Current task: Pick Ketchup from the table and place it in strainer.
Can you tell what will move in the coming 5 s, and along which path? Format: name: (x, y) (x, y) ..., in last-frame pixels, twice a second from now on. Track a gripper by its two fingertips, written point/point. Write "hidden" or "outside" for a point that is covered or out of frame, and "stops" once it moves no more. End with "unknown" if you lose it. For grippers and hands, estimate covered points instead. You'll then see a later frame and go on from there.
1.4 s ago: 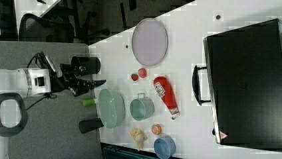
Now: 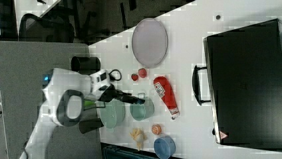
red ketchup bottle: (166, 96) (166, 96) (166, 96) (166, 95) (157, 94) (142, 93) (129, 95) (118, 99) (106, 102) (105, 104) (110, 104)
black robot gripper: (145, 101)/(132, 95) (156, 93)/(151, 90) (164, 94)/(158, 91) (172, 96)/(165, 93) (165, 95)/(158, 93) (150, 94)/(142, 92) (137, 97)/(130, 95) (124, 101)/(118, 99) (112, 105)/(106, 104) (99, 108)/(93, 105) (87, 110)/(78, 106)

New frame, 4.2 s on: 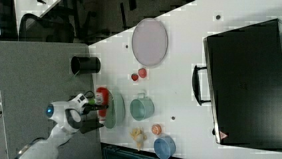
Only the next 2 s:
red ketchup bottle: (102, 104) (107, 104) (111, 104) stops
black robot gripper: (108, 107)/(103, 105) (95, 109)/(88, 106) (85, 110)/(75, 105) (94, 104)/(84, 93) (104, 99)/(94, 81)

